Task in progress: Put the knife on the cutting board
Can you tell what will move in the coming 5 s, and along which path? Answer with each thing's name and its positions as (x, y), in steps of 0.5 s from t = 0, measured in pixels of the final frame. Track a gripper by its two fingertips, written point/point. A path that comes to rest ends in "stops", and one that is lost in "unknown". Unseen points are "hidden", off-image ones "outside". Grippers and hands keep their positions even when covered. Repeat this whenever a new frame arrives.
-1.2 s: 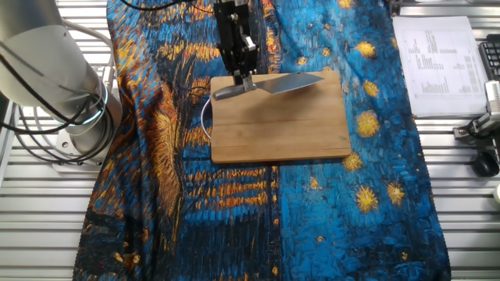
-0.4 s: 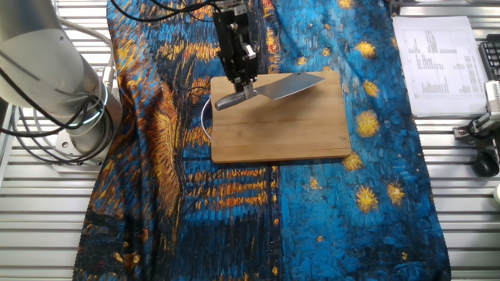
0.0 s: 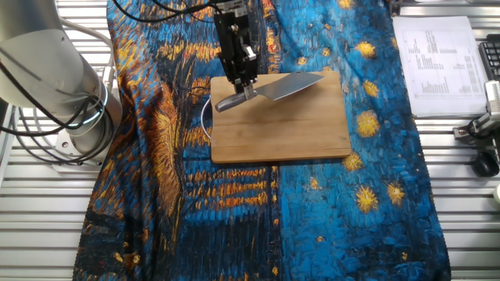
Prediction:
gripper: (242, 96)/(249, 98) (242, 97)/(249, 99) (243, 99)/(249, 100) (240, 98)/(251, 101) (239, 95)/(253, 100) (241, 90)/(246, 94) (245, 90)/(245, 90) (243, 87)/(243, 87) (248, 82)/(248, 82) (256, 79)/(256, 79) (255, 79)/(255, 79)

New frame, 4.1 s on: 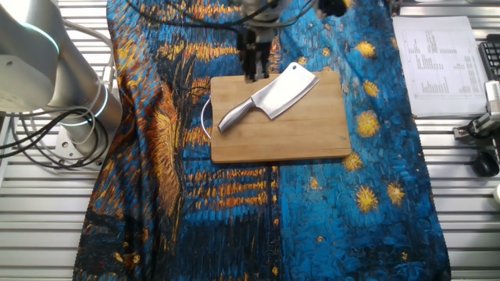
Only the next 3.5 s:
gripper: (251, 79)/(251, 79) (254, 79)/(254, 79) (256, 80)/(256, 80) (253, 95)/(253, 95) (263, 93)/(263, 93) stops

